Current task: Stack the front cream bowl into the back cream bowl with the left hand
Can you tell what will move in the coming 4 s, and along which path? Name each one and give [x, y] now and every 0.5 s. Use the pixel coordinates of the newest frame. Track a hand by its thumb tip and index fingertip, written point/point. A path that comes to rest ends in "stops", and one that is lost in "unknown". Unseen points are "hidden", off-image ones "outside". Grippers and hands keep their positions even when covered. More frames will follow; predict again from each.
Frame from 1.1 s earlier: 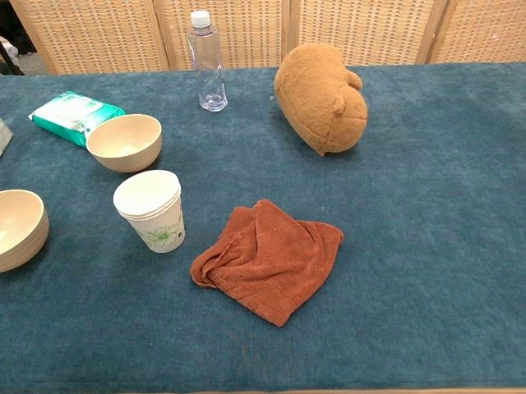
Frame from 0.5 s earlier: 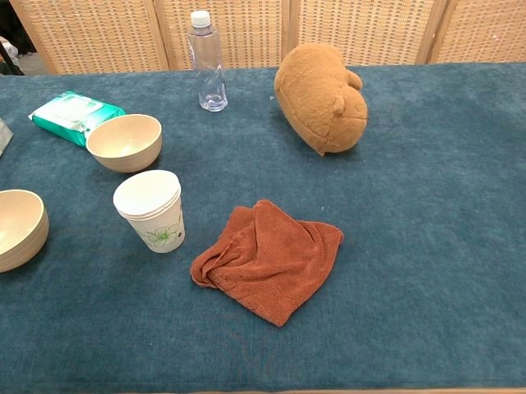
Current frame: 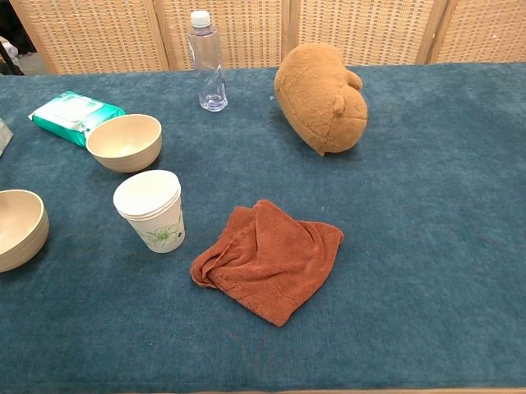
cream bowl: [7, 231] [12, 227] [16, 223] [7, 180] [34, 100] [85, 96] [109, 106] [121, 125] [123, 135]
black and white robot hand: outside outside outside outside outside [55, 106]/[58, 89] [80, 118]/[83, 102] [89, 132]/[97, 121] [87, 136]/[105, 97]

